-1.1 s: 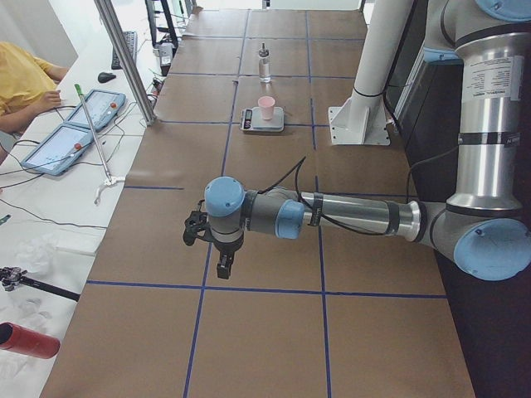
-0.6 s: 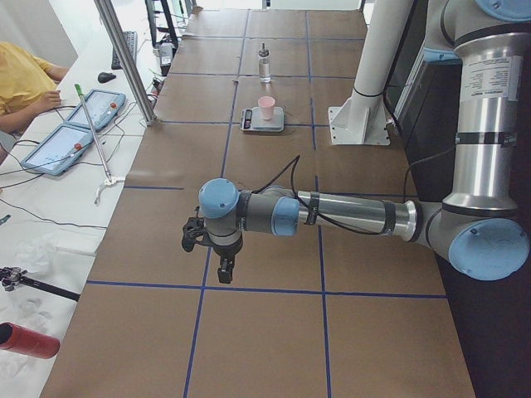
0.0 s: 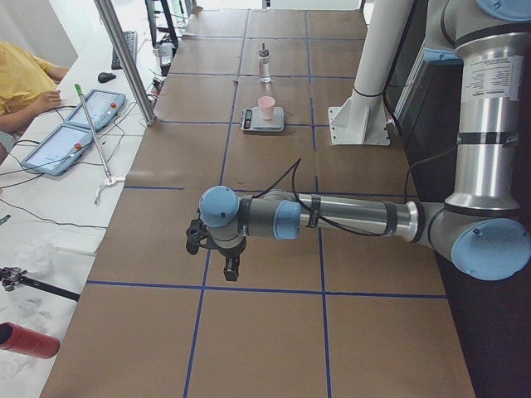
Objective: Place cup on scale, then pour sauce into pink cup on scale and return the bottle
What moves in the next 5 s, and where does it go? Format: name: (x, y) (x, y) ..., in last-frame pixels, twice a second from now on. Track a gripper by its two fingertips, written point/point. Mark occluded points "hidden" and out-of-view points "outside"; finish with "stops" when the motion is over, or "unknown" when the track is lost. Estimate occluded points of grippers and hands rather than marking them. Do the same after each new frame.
robot's left gripper: (235, 273)/(239, 244) (233, 273)/(236, 244) (230, 271)/(234, 242) (224, 264)/(229, 235) (223, 261)/(228, 233) (225, 255)/(230, 227) (233, 267)/(236, 238) (240, 270)/(243, 241) (245, 277)/(246, 247) (243, 281)/(244, 251) (238, 288)/(240, 257)

